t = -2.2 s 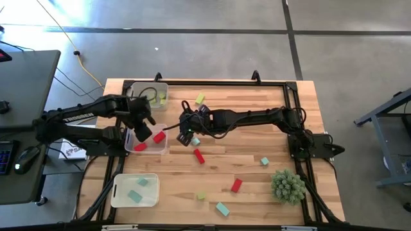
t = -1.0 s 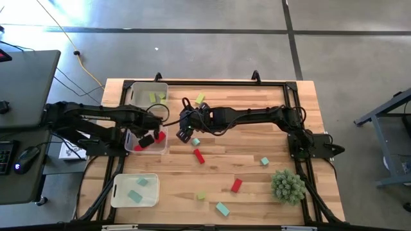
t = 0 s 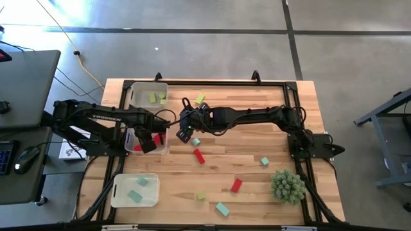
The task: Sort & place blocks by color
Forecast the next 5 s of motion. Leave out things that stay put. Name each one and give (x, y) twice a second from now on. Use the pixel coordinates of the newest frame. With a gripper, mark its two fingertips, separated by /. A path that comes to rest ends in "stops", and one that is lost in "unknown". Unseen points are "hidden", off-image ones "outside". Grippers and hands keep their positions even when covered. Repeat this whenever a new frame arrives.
robot's left gripper: (143, 135)/(144, 139) (145, 136)/(147, 140) (155, 130)/(157, 135) (164, 118)/(165, 122) (174, 104)/(176, 107) (181, 87)/(183, 91) (183, 71)/(186, 75) (184, 53)/(187, 56) (175, 43)/(180, 47) (190, 60)/(195, 64) (198, 64)/(203, 69)
robot's right gripper: (182, 125)/(188, 117) (182, 125)/(188, 117) (181, 125)/(188, 117) (184, 117)/(191, 109) (194, 101)/(201, 93) (202, 88)/(208, 80) (208, 80)/(214, 72) (214, 73)/(220, 66) (216, 71)/(222, 64) (215, 55)/(222, 49) (217, 55)/(224, 49)

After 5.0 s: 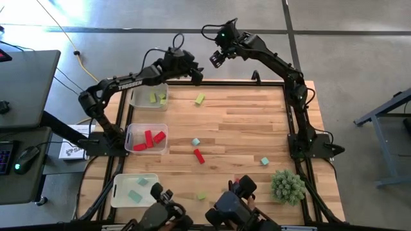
lime green rectangular block: (200, 99) (200, 99) (200, 99) (200, 99) hidden hidden (197, 88) hidden hidden hidden hidden
robot's left gripper: (198, 64)/(203, 69) (198, 77)/(203, 80) (199, 89)/(204, 92) (199, 96)/(204, 98) (196, 99)/(201, 102) (197, 100)/(200, 102) (194, 97)/(196, 100) (172, 82)/(175, 85) (154, 93)/(157, 95) (148, 99)/(152, 102) (148, 98)/(153, 102)
robot's right gripper: (217, 55)/(224, 49) (218, 56)/(225, 50) (218, 57)/(226, 51) (218, 57)/(226, 51) (218, 58)/(225, 52) (218, 58)/(225, 52) (218, 58)/(225, 52) (217, 59)/(224, 53) (215, 61)/(222, 55) (210, 66)/(217, 61) (204, 87)/(211, 82)

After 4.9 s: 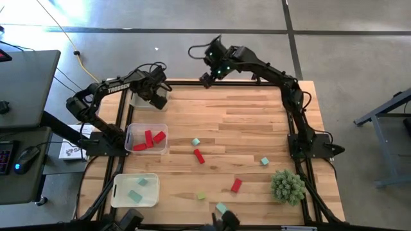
robot's left gripper: (148, 99)/(153, 102) (148, 98)/(154, 103) (152, 98)/(158, 103) (157, 99)/(162, 104) (160, 104)/(164, 109) (160, 105)/(165, 111) (160, 105)/(165, 111) (160, 105)/(165, 111) (163, 110)/(167, 114) (167, 109)/(172, 112) (172, 104)/(177, 106)
robot's right gripper: (205, 82)/(211, 77) (198, 109)/(205, 103) (194, 128)/(202, 121) (194, 141)/(203, 135) (195, 153)/(203, 148) (196, 160)/(204, 155) (199, 163)/(205, 158) (200, 162)/(202, 160) (194, 152)/(196, 150) (189, 133)/(190, 130) (186, 117)/(187, 114)

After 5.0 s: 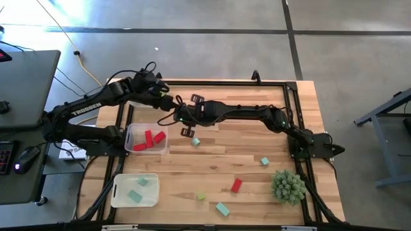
red rectangular block: hidden hidden hidden hidden (169, 108) hidden hidden hidden hidden hidden (157, 149)
robot's left gripper: (172, 104)/(177, 106) (174, 102)/(179, 104) (175, 102)/(179, 103) (177, 102)/(178, 102) (172, 105)/(172, 106) (149, 119)/(150, 120) (146, 129)/(147, 130) (151, 135)/(152, 137) (152, 133)/(155, 137) (153, 138)/(156, 142) (158, 135)/(161, 138)
robot's right gripper: (186, 117)/(187, 114) (180, 109)/(181, 106) (180, 106)/(181, 103) (180, 104)/(181, 101) (179, 109)/(181, 102) (175, 119)/(179, 113) (175, 121)/(180, 116) (179, 129)/(182, 123) (185, 138)/(186, 129) (196, 134)/(196, 126) (197, 141)/(194, 133)

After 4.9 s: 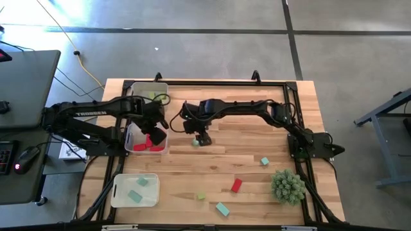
robot's left gripper: (157, 136)/(160, 139) (159, 133)/(162, 137) (159, 133)/(162, 136) (159, 133)/(162, 136) (159, 132)/(162, 135) (164, 127)/(166, 131) (174, 122)/(175, 124) (179, 114)/(180, 117) (177, 108)/(179, 110) stops
robot's right gripper: (197, 140)/(194, 132) (197, 144)/(194, 137) (199, 146)/(196, 139) (198, 146)/(196, 142) (194, 145)/(193, 141) (183, 138)/(183, 134) (183, 130)/(184, 126) (184, 123)/(185, 119) (182, 118)/(184, 114) (179, 111)/(181, 107) (177, 110)/(179, 106)

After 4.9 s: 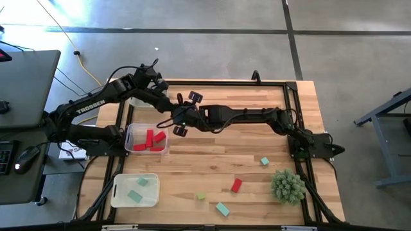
light blue cube: hidden hidden (172, 110) (165, 117) (159, 128) (153, 142) (147, 155) hidden hidden hidden hidden
robot's left gripper: (177, 109)/(179, 110) (178, 108)/(179, 109) (172, 112)/(173, 113) (167, 119)/(167, 120) (160, 130)/(160, 131) (155, 143)/(156, 145) (147, 158)/(148, 159) (138, 173)/(139, 174) (133, 183)/(135, 185) (133, 184)/(136, 188) (135, 185)/(139, 190)
robot's right gripper: (177, 110)/(179, 106) (177, 111)/(179, 106) (179, 121)/(184, 113) (188, 133)/(194, 126) (193, 143)/(198, 135) (194, 148)/(199, 140) (208, 159)/(211, 150) (212, 166)/(214, 157) (212, 166)/(214, 157) (214, 172)/(216, 162) (220, 183)/(223, 174)

